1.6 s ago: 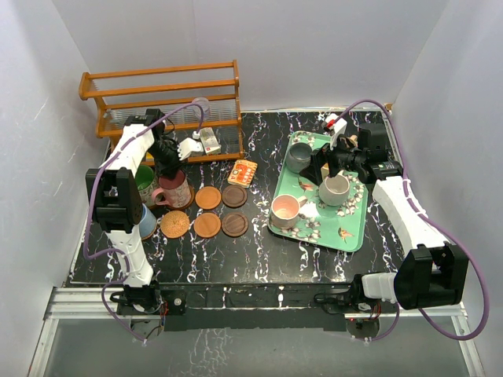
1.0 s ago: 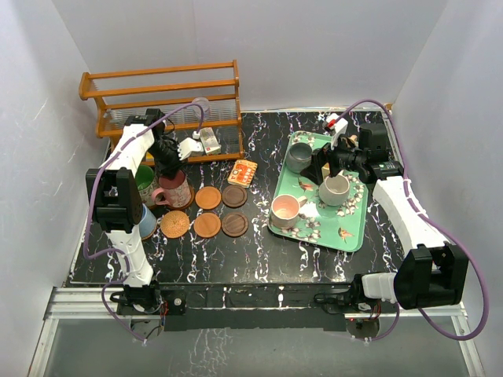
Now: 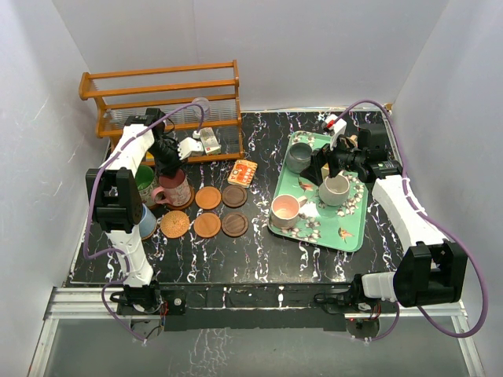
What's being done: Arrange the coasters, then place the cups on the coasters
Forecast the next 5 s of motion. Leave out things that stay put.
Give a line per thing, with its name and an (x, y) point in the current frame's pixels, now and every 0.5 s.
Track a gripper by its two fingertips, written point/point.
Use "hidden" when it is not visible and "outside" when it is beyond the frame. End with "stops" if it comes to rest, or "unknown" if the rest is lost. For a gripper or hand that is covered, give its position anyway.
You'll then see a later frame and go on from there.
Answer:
off-white mug: (334, 189) (334, 189) (334, 189) (334, 189) (334, 189) (334, 189) (334, 191) (335, 194) (338, 187) (315, 165) (278, 146)
robot's left gripper: (173, 175)/(174, 177) (173, 174)/(174, 179) (172, 164)/(175, 177) (172, 139)/(185, 161) (184, 145)/(201, 164) (189, 149)/(205, 166) (191, 151)/(206, 168) (192, 155)/(207, 172) (204, 161)/(215, 181) (232, 171)/(236, 192) (243, 137)/(257, 151)
robot's right gripper: (300, 173)/(318, 156) (300, 173)/(318, 156) (301, 173)/(319, 156) (310, 171)/(332, 156) (332, 162)/(357, 153) (337, 175)/(357, 166) (342, 191)/(356, 188) (349, 192)/(352, 191) (353, 187)/(355, 185) (326, 155)/(328, 153) (285, 136)/(287, 134)

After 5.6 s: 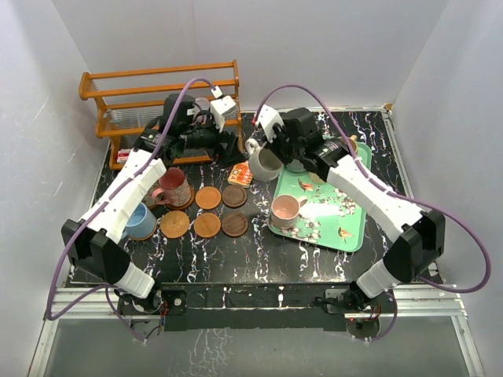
off-white mug: (264, 162) (262, 190) (262, 193) (262, 193) (253, 188) (230, 183) (196, 203) (190, 213) stops
robot's left gripper: (233, 140)/(246, 158) (236, 162)/(236, 183) (248, 177)/(246, 190) (250, 182)/(249, 189) (246, 184)/(245, 188) (222, 173)/(222, 177) (185, 199)/(187, 203) (182, 208)/(184, 211) (180, 204)/(182, 207) (179, 207)/(182, 211) (178, 209)/(181, 212)
robot's right gripper: (274, 149)/(275, 147) (266, 175)/(267, 172) (263, 178)/(263, 175) (263, 177)/(263, 174) (261, 177)/(264, 166) (263, 172)/(272, 156) (271, 183)/(281, 168) (287, 182)/(299, 168) stops

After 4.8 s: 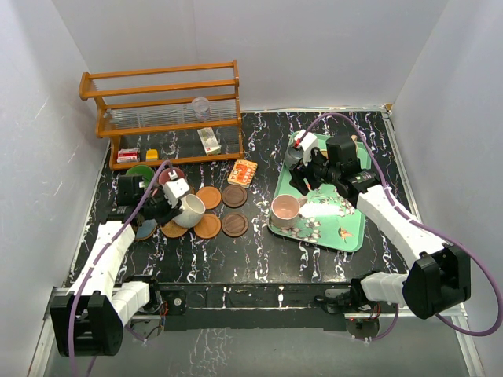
off-white mug: (188, 211) (187, 213) (186, 214) (180, 217) (178, 219) (176, 220) (176, 221) stops
robot's left gripper: (179, 208)/(181, 211) (177, 212)/(179, 215) (174, 215)/(176, 218) (167, 222)/(170, 227) (163, 225)/(167, 231) (159, 225)/(163, 232) (156, 224)/(160, 231) (154, 226)/(157, 233) (152, 227)/(155, 232) (150, 228)/(153, 233) (148, 215)/(157, 228)

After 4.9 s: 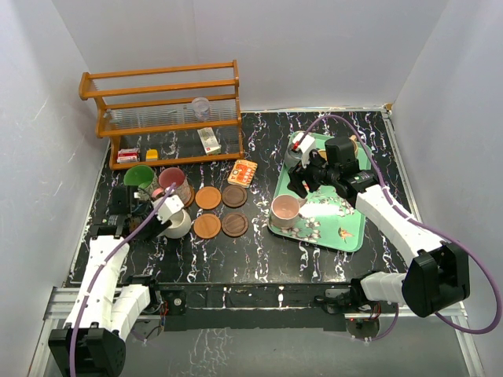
light pink mug: (286, 211) (286, 211) (286, 211) (286, 211) (286, 211) (286, 211) (286, 211) (286, 212) (286, 212) (290, 209) (299, 190)
robot's left gripper: (148, 222)/(155, 232) (164, 203)/(173, 216) (194, 205)/(197, 222) (193, 213)/(193, 229) (187, 212)/(187, 224) (184, 211)/(185, 222) (193, 200)/(197, 218) (198, 178)/(210, 198) (189, 173)/(204, 193) (192, 176)/(206, 196) (204, 177)/(218, 196)
robot's right gripper: (288, 185)/(299, 172) (288, 185)/(299, 172) (296, 185)/(307, 173) (298, 184)/(310, 172) (297, 185)/(309, 172) (297, 185)/(309, 172) (298, 186)/(311, 173) (293, 190)/(302, 173) (278, 207)/(281, 191) (285, 201)/(286, 198) (309, 184)/(311, 182)

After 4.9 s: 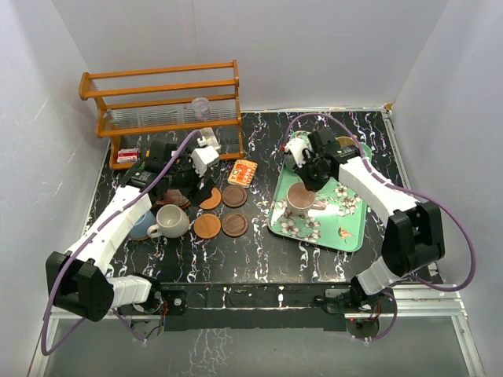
light pink mug: (302, 200) (291, 166) (284, 141) (278, 139) (274, 140) (259, 144) (257, 148) (250, 157) (221, 172) (212, 185) (208, 187)
robot's left gripper: (199, 176)/(212, 195) (225, 161)/(239, 174) (254, 133)/(271, 138) (265, 137)/(274, 139) (262, 136)/(267, 138) (252, 134)/(255, 136) (252, 139)/(255, 141) (242, 143)/(244, 144) (217, 160)/(219, 162) (214, 172)/(214, 174) (211, 175)/(211, 177)
robot's right gripper: (307, 188)/(308, 187) (301, 158)/(303, 157) (295, 134)/(298, 134) (292, 133)/(295, 133) (285, 137)/(288, 137) (263, 148)/(270, 147) (259, 152)/(273, 149) (277, 146)/(296, 137) (295, 170)/(312, 158) (299, 182)/(314, 166) (300, 184)/(315, 168)

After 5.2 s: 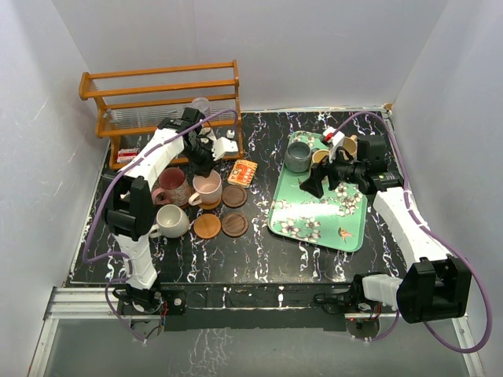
robot's left gripper: (208, 175)/(208, 177) (208, 176)/(208, 178) (206, 178)/(207, 180) (206, 179)/(206, 181) (206, 181)/(206, 183) (206, 175)/(207, 179) (208, 166)/(210, 175) (203, 143)/(215, 164) (194, 144)/(212, 165) (188, 144)/(208, 164) (189, 144)/(208, 165)
robot's right gripper: (300, 185)/(316, 169) (301, 185)/(317, 169) (301, 185)/(317, 169) (301, 187)/(317, 171) (302, 186)/(317, 170) (303, 186)/(318, 170) (305, 185)/(321, 169) (316, 165)/(338, 150) (321, 153)/(339, 136) (322, 158)/(333, 142) (319, 162)/(326, 151)

